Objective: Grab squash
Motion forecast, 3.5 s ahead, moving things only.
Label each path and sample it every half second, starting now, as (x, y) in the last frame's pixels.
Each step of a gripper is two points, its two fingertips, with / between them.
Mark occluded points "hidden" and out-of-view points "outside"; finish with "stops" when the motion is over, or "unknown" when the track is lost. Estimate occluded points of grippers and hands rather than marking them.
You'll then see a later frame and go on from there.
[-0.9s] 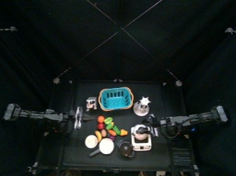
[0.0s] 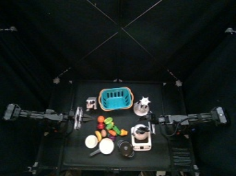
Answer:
robot's left gripper: (93, 119)/(92, 121) (93, 117)/(92, 123) (93, 117)/(92, 123) (93, 117)/(92, 123) (93, 117)/(92, 123) (93, 119)/(93, 124) stops
robot's right gripper: (139, 129)/(138, 121) (131, 130)/(131, 122) (128, 133)/(128, 124) (125, 134)/(125, 126) (123, 136)/(123, 127) (122, 137)/(122, 129) stops

